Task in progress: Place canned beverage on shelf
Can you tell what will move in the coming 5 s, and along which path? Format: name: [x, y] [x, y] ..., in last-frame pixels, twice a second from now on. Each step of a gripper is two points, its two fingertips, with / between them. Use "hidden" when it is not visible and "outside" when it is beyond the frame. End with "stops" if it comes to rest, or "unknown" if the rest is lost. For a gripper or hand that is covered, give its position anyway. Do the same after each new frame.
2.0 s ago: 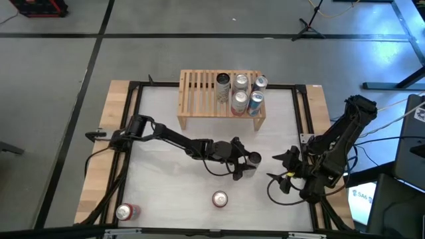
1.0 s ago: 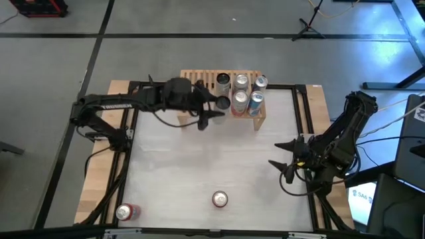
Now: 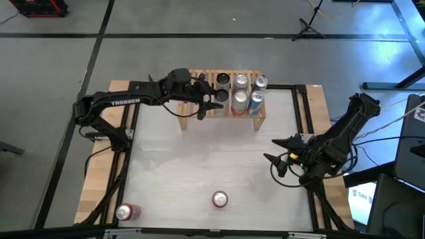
robot's left gripper: [222, 94]/[223, 104] [221, 89]/[223, 100] [221, 89]/[223, 102] [222, 86]/[224, 101] [218, 76]/[220, 93] [207, 87]/[204, 103] [193, 122]/[193, 139] [154, 177]/[158, 188] [125, 195]/[135, 207] [119, 204]/[129, 217] [116, 205]/[125, 218]
robot's right gripper: [264, 154]/[272, 141] [264, 154]/[272, 142] [264, 154]/[271, 142] [264, 154]/[271, 142] [263, 156]/[271, 144] [262, 160]/[268, 149] [262, 169]/[268, 156] stops

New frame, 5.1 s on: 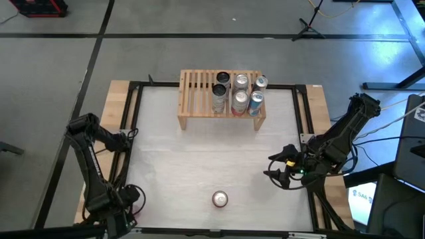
red soda can: hidden hidden hidden hidden [185, 181] [195, 161] [196, 157] stops
robot's left gripper: [116, 205]/[126, 218] [119, 205]/[128, 219] [122, 205]/[130, 219] [129, 206]/[135, 218] [176, 174]/[178, 188] [190, 151]/[191, 165] [194, 150]/[195, 162] [196, 152]/[197, 165] [196, 150]/[198, 165] [195, 140]/[197, 159] [188, 145]/[192, 162]

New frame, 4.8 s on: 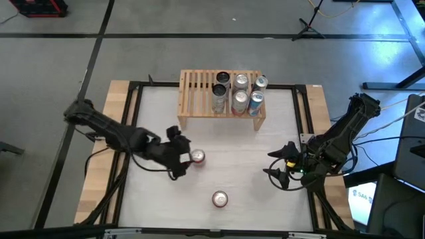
red soda can: [198, 158] [198, 158] [198, 158] [198, 158] [198, 158] [198, 158] [199, 158] [201, 158] [201, 157] [203, 157] [209, 154]
robot's left gripper: [191, 142]/[195, 160] [187, 147]/[191, 164] [188, 146]/[194, 162] [194, 174]/[194, 188] [189, 181]/[189, 195] [187, 164]/[189, 179] [192, 153]/[195, 168] [199, 153]/[203, 166] [201, 148]/[206, 161] [202, 150]/[206, 162] [212, 150]/[215, 160]
robot's right gripper: [263, 170]/[268, 155] [263, 169]/[268, 155] [263, 169]/[268, 155] [264, 168]/[269, 153] [261, 164]/[268, 151] [258, 161]/[265, 148] [258, 162]/[265, 149] [258, 162]/[265, 149] [258, 164]/[265, 151] stops

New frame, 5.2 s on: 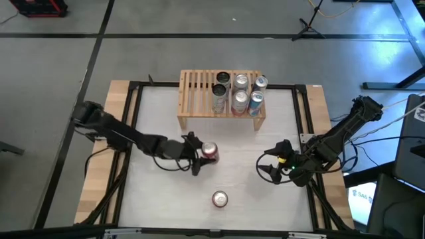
red soda can: [211, 153] [204, 124] [198, 96] [203, 93] stops
robot's left gripper: [213, 147]/[215, 158] [202, 116]/[205, 128] [199, 92]/[201, 103] [203, 86]/[205, 97] [206, 88]/[208, 98] [206, 87]/[208, 99] [202, 78]/[205, 91] [191, 66]/[194, 82] [195, 99]/[190, 115] [200, 147]/[198, 164] [201, 184]/[199, 202]
robot's right gripper: [258, 166]/[264, 153] [257, 164]/[264, 150] [256, 161]/[263, 149] [255, 159]/[263, 147] [255, 157]/[263, 146] [255, 157]/[263, 146] [255, 157]/[263, 146] [255, 157]/[263, 146] [255, 159]/[263, 147] [253, 166]/[259, 152] [247, 187]/[251, 172]

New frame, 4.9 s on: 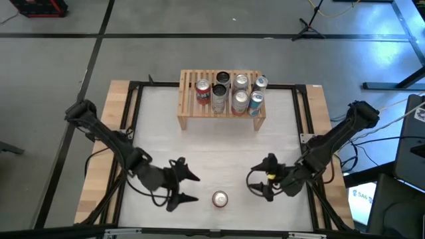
red soda can: [220, 199] [220, 199] [220, 199] [221, 202] [220, 200] [219, 199] [208, 181] [195, 143] [191, 119] [195, 112] [200, 106]
robot's left gripper: [200, 181]/[198, 199] [204, 189]/[203, 208] [213, 193]/[214, 209] [221, 195]/[221, 212] [224, 194]/[224, 210] [223, 193]/[224, 206] [212, 172]/[214, 185] [197, 133]/[200, 146] [192, 108]/[196, 118] [199, 94]/[206, 104] [203, 93]/[211, 102]
robot's right gripper: [248, 185]/[252, 169] [243, 195]/[245, 179] [235, 202]/[236, 185] [229, 200]/[231, 183] [227, 198]/[229, 182] [227, 196]/[230, 180] [237, 182]/[240, 166] [240, 174]/[243, 158] [235, 162]/[240, 148] [234, 156]/[240, 143] [234, 155]/[240, 143]

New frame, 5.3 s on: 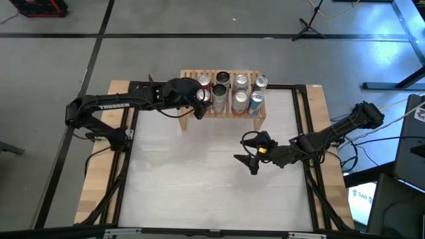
robot's left gripper: [203, 92]/[210, 101] [203, 92]/[211, 103] [203, 89]/[212, 101] [196, 83]/[204, 94] [192, 108]/[192, 121] [176, 127]/[176, 130] [176, 136]/[176, 139] [170, 139]/[169, 142] [169, 139]/[169, 142] [170, 134]/[169, 137] [170, 130]/[170, 133]
robot's right gripper: [234, 155]/[240, 143] [234, 155]/[240, 143] [234, 155]/[241, 143] [234, 155]/[241, 143] [233, 151]/[238, 140] [253, 141]/[253, 140] [259, 141]/[259, 138] [265, 144]/[265, 140] [264, 140]/[264, 137] [269, 135]/[269, 132] [266, 136]/[266, 133]

